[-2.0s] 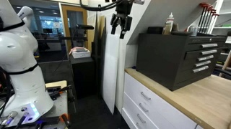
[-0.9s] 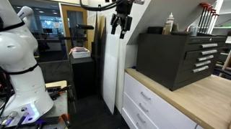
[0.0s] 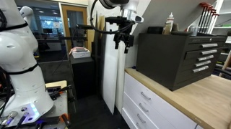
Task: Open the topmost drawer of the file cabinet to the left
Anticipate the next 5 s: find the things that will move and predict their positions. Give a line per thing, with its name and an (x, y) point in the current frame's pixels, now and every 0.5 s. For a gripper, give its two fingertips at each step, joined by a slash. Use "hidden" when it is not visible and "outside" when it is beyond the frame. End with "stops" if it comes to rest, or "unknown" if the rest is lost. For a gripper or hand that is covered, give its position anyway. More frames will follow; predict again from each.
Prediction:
gripper: (126, 53)/(117, 49) (124, 60)/(116, 56) (124, 60)/(115, 56) (124, 71)/(114, 67) (127, 77)/(116, 74) (128, 77)/(117, 76) (128, 77)/(117, 76) (132, 81)/(121, 83) (134, 84)/(123, 86) (134, 81)/(125, 85) (135, 81)/(126, 85)

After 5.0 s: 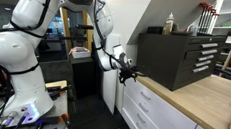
gripper: (135, 81)/(126, 85) (139, 82)/(130, 87) (139, 85)/(130, 90) (138, 86)/(130, 92) (141, 86)/(133, 92) (142, 86)/(135, 92) (142, 87)/(135, 94) (142, 91)/(136, 97) (144, 92)/(137, 98) (144, 94)/(138, 101) (145, 96)/(139, 102)

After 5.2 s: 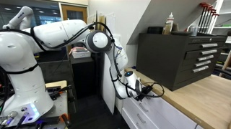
gripper: (145, 96)/(141, 101) (144, 95)/(143, 96) (144, 95)/(143, 96) (144, 95)/(143, 96) (143, 96)/(143, 96) (143, 96)/(142, 97) (142, 96)/(142, 97) (142, 96)/(142, 97) (142, 96)/(142, 97) (143, 96)/(142, 97) (151, 97)/(147, 102)

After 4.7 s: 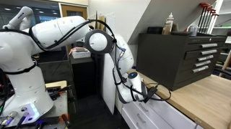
gripper: (147, 98)/(144, 101) (154, 94)/(149, 102) (152, 94)/(144, 101) (140, 90)/(131, 96) (137, 91)/(128, 97) (138, 90)/(129, 96) (139, 92)/(131, 98) (140, 94)/(133, 100) (142, 95)/(135, 102) (143, 94)/(137, 101) (143, 94)/(137, 101)

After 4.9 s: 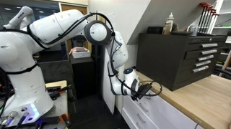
gripper: (144, 93)/(137, 100) (143, 95)/(137, 102) (144, 95)/(139, 100) (144, 95)/(142, 97) (144, 95)/(143, 96) (144, 95)/(143, 96) (143, 96)/(142, 96) stops

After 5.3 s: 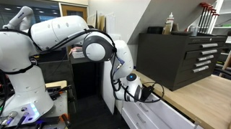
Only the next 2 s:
white drawer with metal handle: (153, 106) (152, 106) (149, 107) stops
gripper: (142, 96)/(141, 97) (139, 97)/(138, 98) (135, 102)/(133, 103) (146, 99)/(143, 107) (145, 83)/(139, 95)

